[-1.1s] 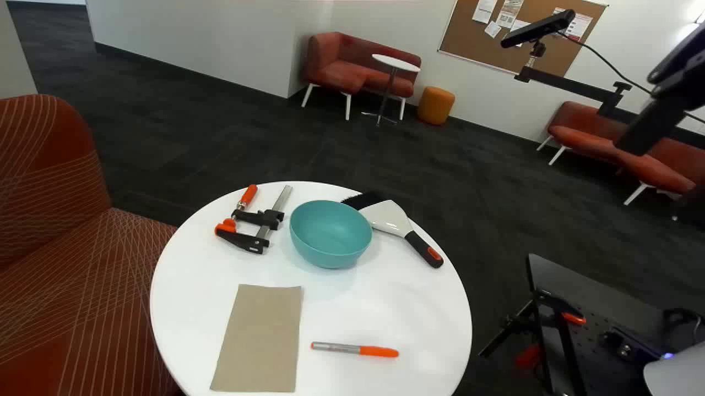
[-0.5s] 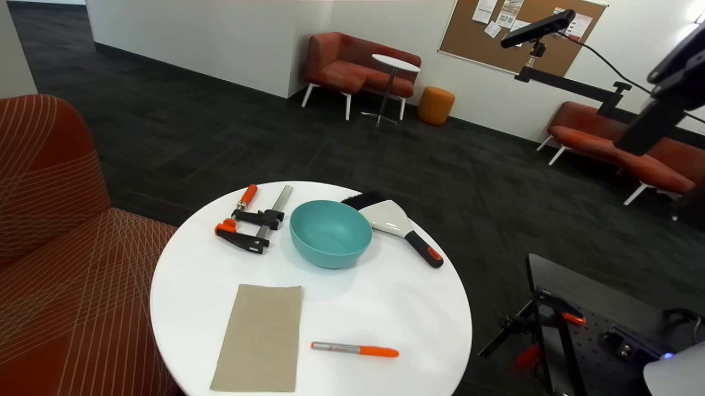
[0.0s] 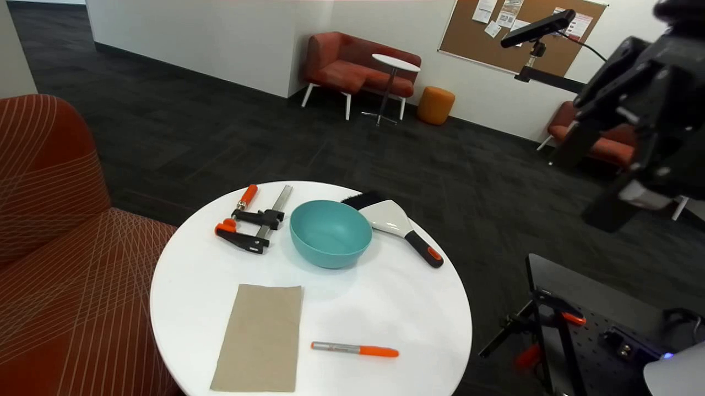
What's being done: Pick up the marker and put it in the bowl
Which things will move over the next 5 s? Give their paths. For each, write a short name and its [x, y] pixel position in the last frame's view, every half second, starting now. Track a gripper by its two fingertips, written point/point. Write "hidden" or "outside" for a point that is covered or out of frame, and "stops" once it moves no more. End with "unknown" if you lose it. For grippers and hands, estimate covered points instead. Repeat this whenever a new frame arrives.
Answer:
orange and gray marker: [355, 350] [355, 350] [355, 350] [355, 350] [355, 350] [355, 350] [355, 350] [355, 350] [352, 335] [347, 307] [343, 279]
gripper: [558, 164]/[594, 220] [468, 207]/[487, 259] [442, 255]/[456, 310] [436, 260]/[449, 315] [403, 286]/[412, 342] [372, 302]/[378, 357] [358, 310]/[361, 363] [351, 317]/[353, 368] [346, 333]/[346, 355] [343, 339]/[343, 346] [331, 291]/[330, 297]

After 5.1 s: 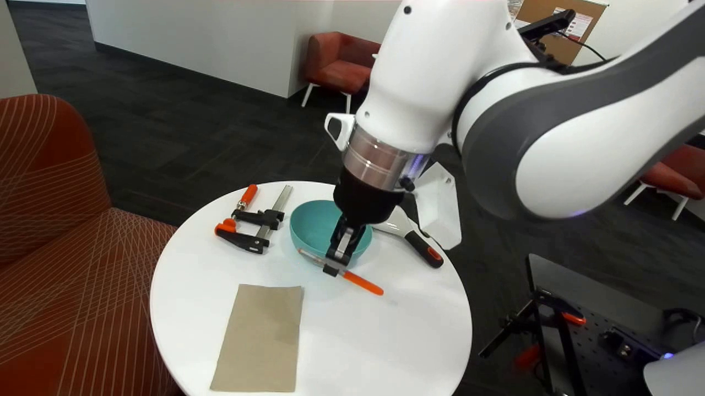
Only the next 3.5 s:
orange and gray marker: [342, 272] [345, 232] [348, 197] [346, 201] [339, 210] [331, 222] [324, 235] [323, 235]
gripper: [331, 268]/[329, 274] [338, 198]/[334, 202] [343, 191]/[339, 194] [342, 194]/[337, 196] [333, 197]/[329, 200] [325, 211]/[321, 214] [329, 204]/[310, 216] [334, 197]/[305, 215]

